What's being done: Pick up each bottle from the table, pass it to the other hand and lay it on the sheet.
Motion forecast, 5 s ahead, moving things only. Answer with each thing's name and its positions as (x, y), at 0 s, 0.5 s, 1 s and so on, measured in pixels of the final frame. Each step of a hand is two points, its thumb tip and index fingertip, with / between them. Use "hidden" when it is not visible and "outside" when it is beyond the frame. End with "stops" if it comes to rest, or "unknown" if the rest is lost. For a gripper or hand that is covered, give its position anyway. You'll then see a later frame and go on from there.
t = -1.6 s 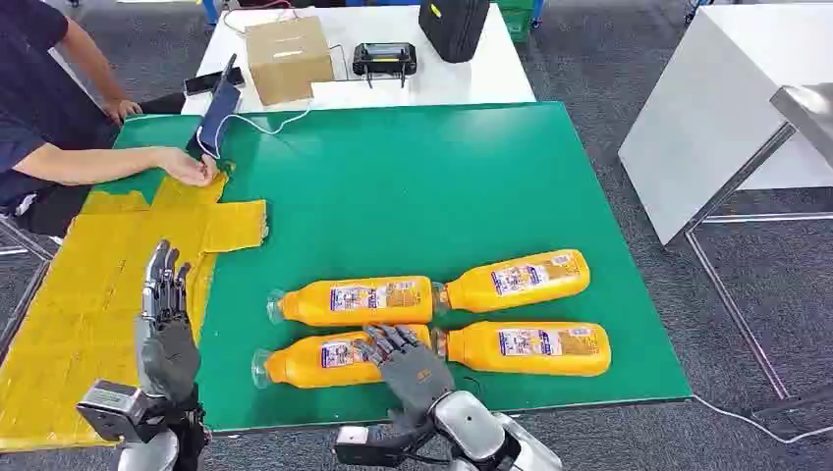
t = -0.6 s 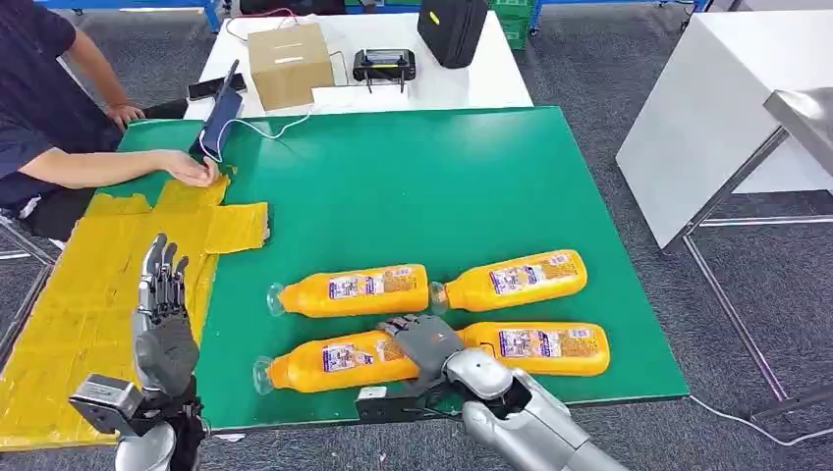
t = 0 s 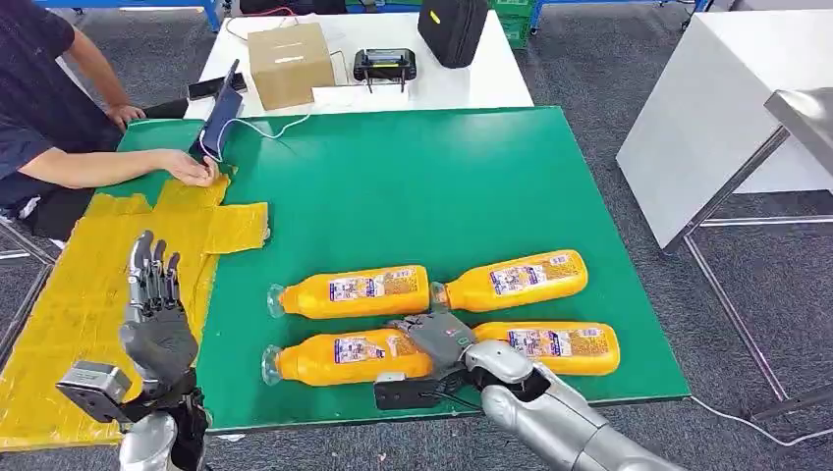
orange detergent bottle: (354, 356) (338, 333) (321, 310) (305, 286) (261, 307) (248, 318) (247, 322) (268, 315) (245, 298) (195, 302) (188, 290)
left robot hand: (128, 328)/(146, 232) (176, 328)/(172, 235) (225, 328)/(198, 238) (273, 328)/(224, 241) (271, 332)/(233, 229) (276, 340)/(245, 239) (280, 344)/(243, 257) (307, 333)/(267, 255) (276, 320)/(250, 246) (238, 316)/(229, 247) (229, 306)/(222, 240)
right robot hand: (409, 380)/(389, 324) (388, 370)/(380, 306) (367, 360)/(370, 288) (346, 350)/(361, 271) (315, 372)/(318, 291) (307, 378)/(297, 302) (306, 380)/(294, 305) (316, 377)/(310, 289) (346, 340)/(355, 247) (354, 323)/(355, 232) (362, 323)/(360, 240)

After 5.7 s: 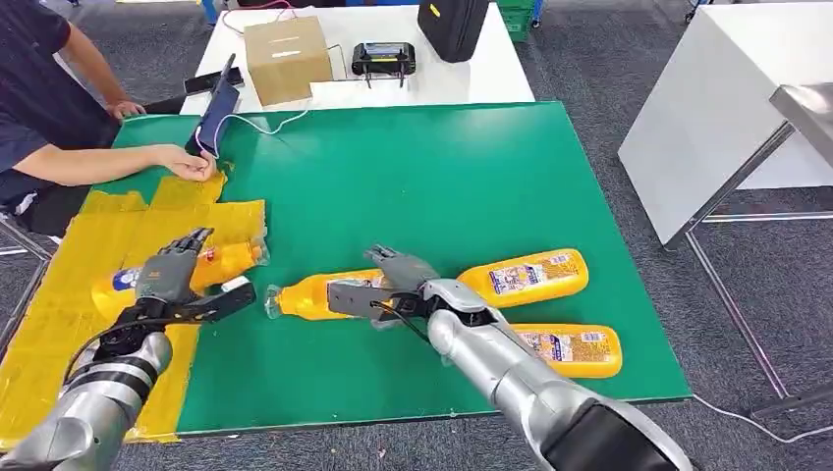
orange detergent bottle: (177, 275) (177, 275) (152, 266) (161, 208) (180, 138) stops
orange detergent bottle: (350, 294) (349, 295) (350, 296) (346, 291) (341, 285) (332, 260) (317, 217) (293, 218) (245, 250) (213, 282) (221, 280)
left robot hand: (216, 291)/(212, 229) (223, 275)/(226, 216) (172, 226)/(193, 170) (138, 218)/(168, 163) (112, 223)/(147, 168) (127, 227)/(153, 172) (185, 240)/(178, 182) (247, 258)/(208, 191) (259, 283)/(228, 208) (246, 304)/(233, 223) (259, 301)/(216, 239)
right robot hand: (374, 323)/(366, 252) (391, 330)/(383, 263) (394, 328)/(387, 269) (391, 327)/(386, 270) (388, 325)/(384, 269) (377, 311)/(378, 251) (356, 286)/(367, 217) (336, 290)/(349, 217) (309, 318)/(307, 243) (286, 348)/(276, 270) (287, 360)/(282, 271)
human hand on the left: (206, 154)/(212, 170) (156, 171)/(168, 193) (120, 222)/(118, 263) (142, 204)/(150, 241) (177, 167)/(202, 194) (157, 125)/(175, 136) (130, 62)/(143, 51) outside outside outside outside
human hand on the right: (120, 121)/(143, 111) (121, 120)/(145, 111) (122, 121)/(147, 112) (121, 120)/(144, 111) (118, 120)/(141, 111) (112, 90)/(130, 80) (102, 47)/(117, 34) outside outside outside outside

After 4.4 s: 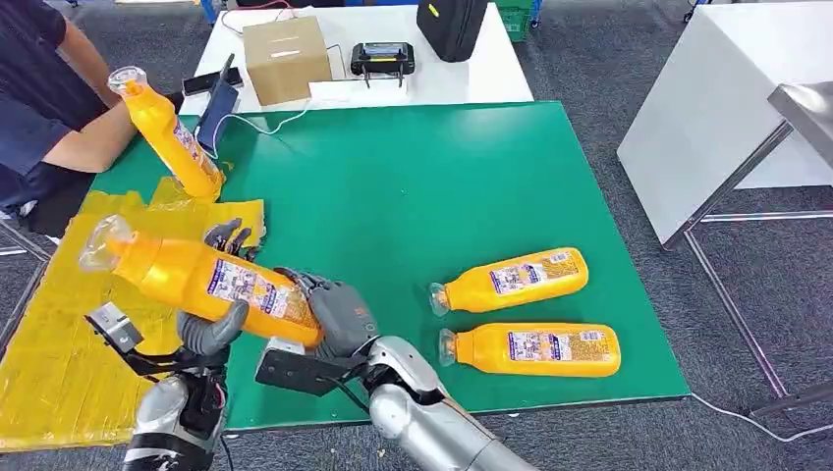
orange detergent bottle: (211, 282) (220, 280) (228, 278) (219, 302) (200, 323) (191, 316) (194, 312) (198, 308) (156, 308) (94, 311) (13, 176)
orange detergent bottle: (536, 350) (536, 350) (536, 350) (536, 350) (536, 350) (536, 350) (536, 350) (531, 347) (509, 336) (487, 325) (480, 324)
orange detergent bottle: (513, 280) (513, 280) (513, 280) (513, 280) (513, 280) (513, 280) (513, 280) (513, 280) (507, 276) (492, 268) (487, 266)
left robot hand: (243, 304)/(237, 220) (256, 302)/(220, 236) (269, 299)/(202, 251) (248, 326)/(212, 276) (220, 347)/(224, 288) (226, 339)/(211, 275) (205, 320)/(195, 260) (191, 295)/(193, 235) (195, 275)/(211, 211) (195, 273)/(219, 207) (184, 271)/(212, 205)
right robot hand: (286, 346)/(275, 269) (287, 358)/(281, 271) (287, 370)/(288, 273) (371, 366)/(369, 269) (470, 346)/(463, 259) (577, 367)/(560, 278) (627, 387)/(602, 298) (617, 390)/(594, 314) (553, 365)/(548, 308) (525, 346)/(523, 291) (527, 349)/(521, 297)
human hand on the left: outside outside outside outside outside outside outside (90, 163)/(100, 174) (112, 281)/(97, 320) (62, 284)/(48, 328) (18, 161)/(42, 216)

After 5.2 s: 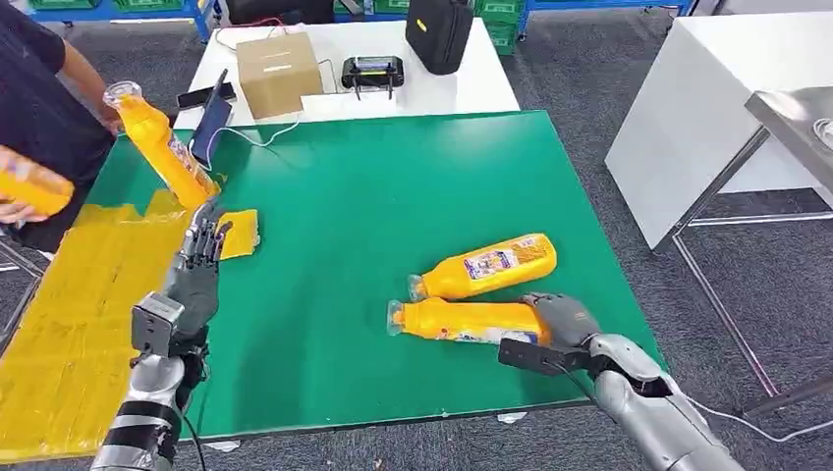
orange detergent bottle: (13, 176) (126, 142) (126, 142) (126, 142) (126, 142) (126, 142) (126, 142) (126, 142) (126, 142) (126, 142) (133, 138)
orange detergent bottle: (476, 323) (424, 285) (420, 246) (381, 225) (330, 225) (259, 271) (264, 282) (264, 286) (228, 301) (148, 297) (189, 327)
left robot hand: (176, 269)/(208, 204) (139, 269)/(186, 211) (193, 276)/(212, 210) (254, 294)/(250, 207) (296, 307)/(271, 209) (301, 312)/(277, 207) (303, 321)/(289, 258) (304, 326)/(293, 264) (268, 334)/(222, 283) (193, 320)/(107, 288) (204, 349)/(199, 297)
right robot hand: (527, 350)/(521, 298) (450, 341)/(476, 284) (431, 312)/(476, 259) (397, 292)/(437, 239) (359, 293)/(390, 238) (301, 342)/(328, 278) (294, 356)/(323, 294) (293, 360)/(322, 298) (289, 334)/(311, 256) (289, 277)/(310, 185) (364, 285)/(387, 198)
human hand on the left: (18, 161)/(42, 216) (133, 173)/(155, 196) (68, 121)/(91, 134) outside outside outside outside outside outside outside outside

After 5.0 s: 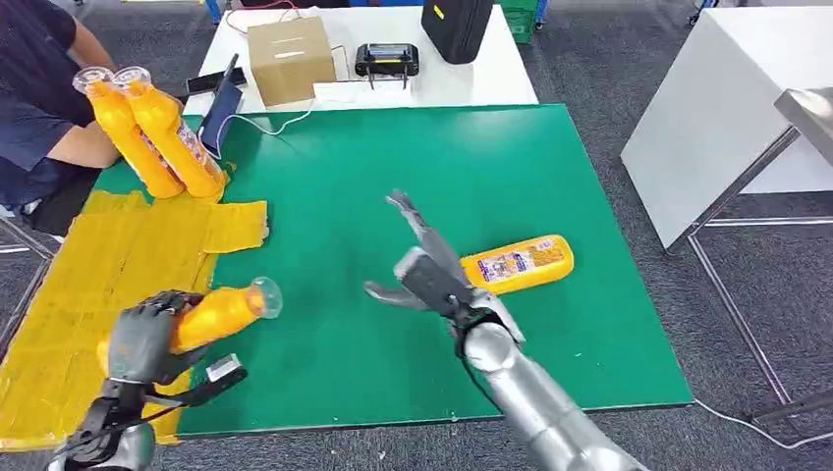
orange detergent bottle: (189, 327) (232, 325) (224, 320) (226, 329) (228, 338) (229, 345) (219, 337) (18, 319) hidden (20, 155) (85, 138)
left robot hand: (204, 349)/(199, 297) (250, 347)/(247, 285) (262, 336)/(239, 269) (245, 310)/(216, 243) (229, 284)/(193, 217) (208, 269)/(177, 194) (168, 260)/(154, 178) (173, 260)/(165, 163) (180, 259)/(173, 159) stops
right robot hand: (364, 285)/(387, 198) (427, 316)/(444, 233) (475, 319)/(489, 241) (479, 319)/(491, 242) (484, 319)/(493, 243) (488, 320)/(493, 246) (495, 320)/(500, 246) (505, 310)/(508, 237) (515, 294)/(514, 230) (532, 274)/(522, 207) (535, 266)/(523, 199)
human hand on the left: outside outside outside outside (107, 273)/(107, 306) (133, 302)/(117, 341) (141, 323)/(120, 367) outside outside (40, 170)/(56, 183) (85, 153)/(119, 164)

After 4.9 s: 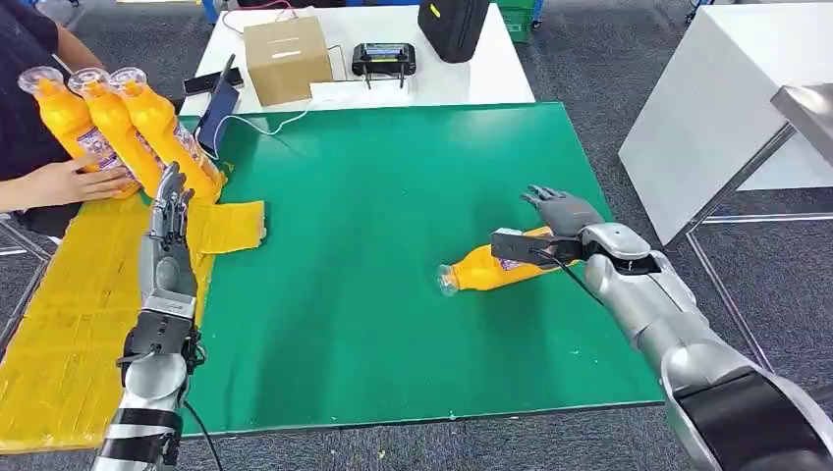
orange detergent bottle: (83, 138) (90, 139) (97, 142) (102, 147) (83, 149) (73, 148) (79, 142) (83, 138) stops
orange detergent bottle: (512, 260) (512, 260) (518, 270) (532, 290) (438, 257) (369, 236) (361, 239) (349, 241) (324, 244) (299, 247) (262, 254)
left robot hand: (176, 259)/(176, 164) (187, 244)/(188, 155) (200, 227)/(205, 143) (208, 219)/(220, 136) (136, 242)/(160, 164) (126, 263)/(139, 185) (189, 273)/(171, 189) (243, 282)/(200, 193) (258, 286)/(216, 193) (274, 289)/(232, 193) (283, 294)/(241, 191)
right robot hand: (534, 263)/(522, 195) (539, 278)/(526, 215) (548, 298)/(533, 242) (558, 314)/(545, 265) (460, 288)/(459, 238) (389, 274)/(394, 220) (380, 278)/(382, 220) (369, 283)/(368, 220) (350, 286)/(349, 223) (331, 289)/(329, 226) (302, 299)/(297, 233)
human hand on the left: (94, 160)/(129, 172) (49, 123)/(80, 133) (17, 66)/(42, 69) (17, 12)/(32, 3) outside outside outside outside outside outside outside

